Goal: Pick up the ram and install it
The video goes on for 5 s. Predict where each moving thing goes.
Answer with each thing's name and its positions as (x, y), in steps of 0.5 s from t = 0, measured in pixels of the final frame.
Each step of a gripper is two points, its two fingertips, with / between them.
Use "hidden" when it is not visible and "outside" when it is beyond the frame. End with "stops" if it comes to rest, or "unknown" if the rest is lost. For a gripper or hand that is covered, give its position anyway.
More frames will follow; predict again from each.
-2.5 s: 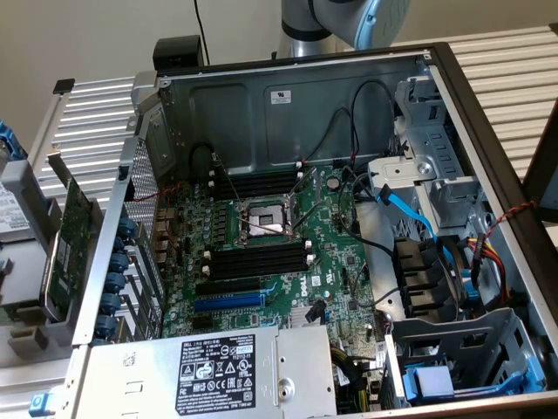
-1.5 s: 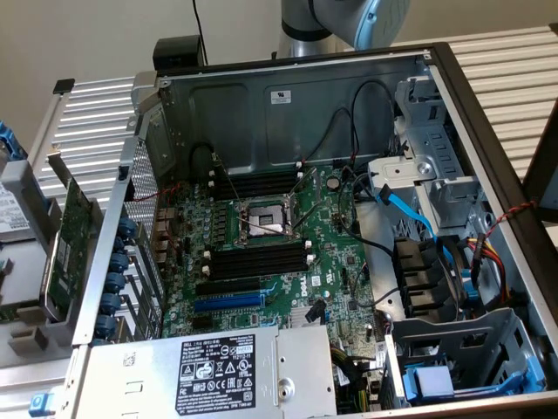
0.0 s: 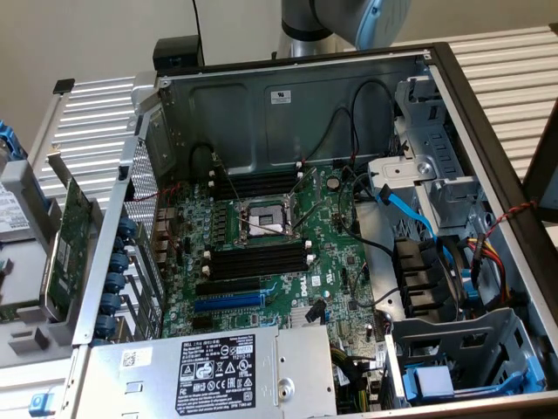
green RAM stick: hidden hidden hidden hidden (2, 157) (3, 137) (5, 123) (10, 114) (30, 107) (56, 103) (80, 98)
black robot gripper: outside outside outside outside outside outside (2, 121)/(3, 117) (14, 117)/(14, 113) (39, 112)/(40, 107) (67, 107)/(68, 103) (93, 102)/(94, 98)

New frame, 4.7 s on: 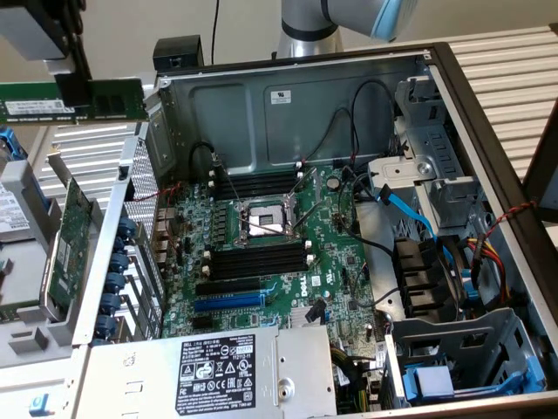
green RAM stick: (66, 101) (90, 96) (111, 88) (132, 79) (149, 72) (167, 65) (183, 58) (198, 51) (212, 45) (217, 43) (222, 40)
black robot gripper: (78, 106)/(79, 101) (103, 100)/(104, 95) (125, 92)/(126, 87) (146, 82)/(147, 78) (164, 75)/(165, 71) (181, 68)/(182, 64) (197, 61)/(197, 57) (212, 55)/(212, 50) (226, 48)/(226, 44) (231, 45)/(231, 41) (236, 42)/(236, 38)

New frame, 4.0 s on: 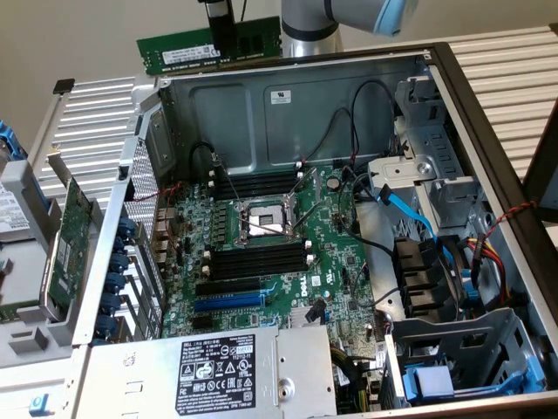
green RAM stick: (212, 45) (217, 43) (222, 40) (227, 38) (232, 35) (235, 37) (236, 42) (238, 47) (238, 54) (239, 63) (240, 72)
black robot gripper: (226, 48)/(226, 44) (231, 45)/(231, 41) (236, 42)/(236, 38) (241, 40)/(241, 36) (246, 37)/(246, 33) (249, 39)/(249, 36) (250, 45)/(250, 42) (252, 51)/(252, 47) (252, 59)/(252, 55) (252, 68)/(252, 64) (252, 77)/(252, 73)

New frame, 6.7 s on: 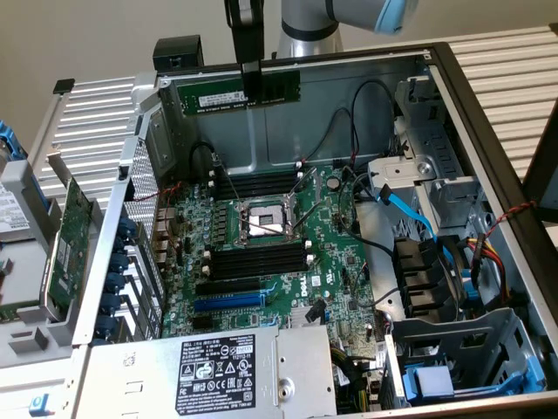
green RAM stick: (241, 93) (241, 102) (242, 111) (243, 120) (245, 127) (246, 134) (247, 140) (247, 147) (246, 152) (245, 158) (244, 164)
black robot gripper: (253, 97)/(253, 93) (254, 106)/(254, 102) (254, 114)/(254, 111) (255, 123)/(255, 120) (257, 130)/(257, 126) (259, 136)/(259, 133) (260, 143)/(260, 140) (260, 149)/(260, 146) (259, 155)/(259, 152) (258, 162)/(258, 158) (256, 168)/(256, 164)

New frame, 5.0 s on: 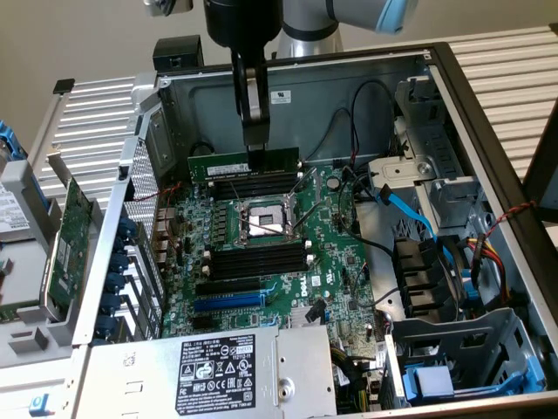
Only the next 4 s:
green RAM stick: (244, 164) (242, 166) (240, 167) (240, 169) (240, 170) (245, 175) (249, 179) (251, 183) (252, 185)
black robot gripper: (256, 168)/(256, 164) (254, 169)/(254, 166) (253, 171)/(253, 167) (253, 172)/(253, 169) (253, 175)/(253, 171) (258, 179)/(258, 175) (261, 183)/(261, 179) (263, 187)/(263, 183) (263, 189)/(263, 185)

